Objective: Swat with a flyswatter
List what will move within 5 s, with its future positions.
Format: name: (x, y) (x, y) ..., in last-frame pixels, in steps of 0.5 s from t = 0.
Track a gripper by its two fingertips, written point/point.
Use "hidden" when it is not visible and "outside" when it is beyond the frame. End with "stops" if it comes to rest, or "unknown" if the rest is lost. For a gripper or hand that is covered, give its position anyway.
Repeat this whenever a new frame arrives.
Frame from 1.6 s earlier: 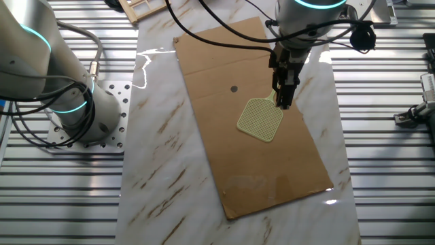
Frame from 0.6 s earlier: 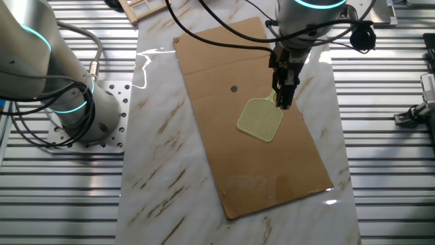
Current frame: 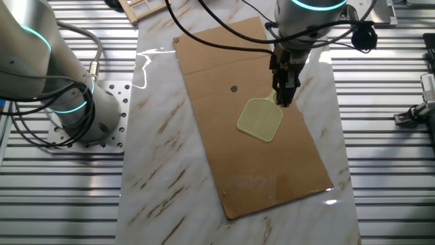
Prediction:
gripper: (275, 70)/(280, 104) (276, 81)/(278, 97) (277, 89)/(277, 89) (277, 89)/(277, 89) (276, 89)/(276, 89) (276, 89)/(276, 89) (280, 87)/(280, 87) (290, 82)/(290, 82) (299, 81)/(299, 81) (299, 82)/(299, 82) (297, 77)/(299, 79)

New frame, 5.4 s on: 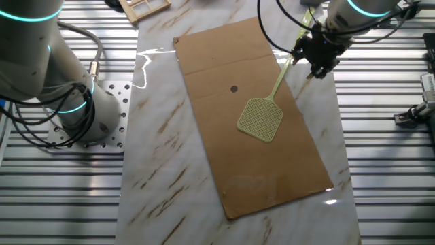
gripper: (296, 67)/(306, 76) (297, 57)/(312, 70) (300, 57)/(311, 67) (300, 58)/(311, 66) (302, 52)/(312, 59) (301, 47)/(311, 55) (299, 47)/(309, 55) (299, 48)/(308, 56) (297, 50)/(307, 57) (296, 49)/(306, 57) (287, 44)/(297, 52)

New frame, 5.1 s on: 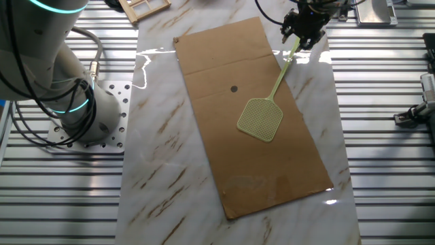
light green flyswatter: (275, 87) (275, 87) (275, 87) (275, 86) (274, 86) (268, 78) (263, 70) (257, 62) (262, 64) (266, 68) (264, 67)
gripper: (285, 45)/(295, 52) (288, 44)/(297, 51) (287, 44)/(297, 51) (290, 48)/(295, 52) (290, 49)/(295, 52) (290, 47)/(293, 49) (296, 41)/(298, 43) (298, 36)/(300, 39) (302, 39)/(304, 41) stops

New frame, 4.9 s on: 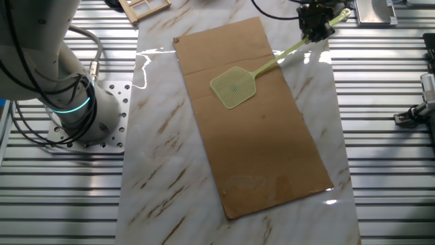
light green flyswatter: (264, 67) (264, 68) (264, 68) (264, 70) (266, 73) (275, 82) stops
gripper: (304, 41)/(306, 43) (302, 39)/(304, 41) (303, 41)/(305, 43) (302, 42)/(304, 44) (299, 42)/(302, 44) (299, 43)/(301, 45) (297, 44)/(300, 46) (296, 45)/(299, 46) (294, 43)/(301, 48) (298, 50)/(301, 52) (299, 51)/(299, 51)

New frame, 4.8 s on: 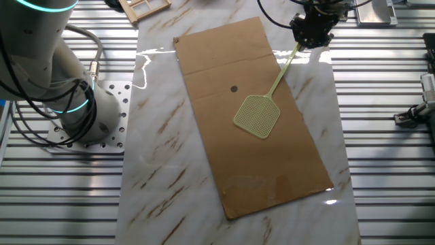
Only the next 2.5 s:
gripper: (299, 51)/(299, 51) (300, 51)/(300, 51) (310, 69)/(310, 69) (309, 69)/(309, 69) (310, 69)/(310, 69) (312, 77)/(312, 77)

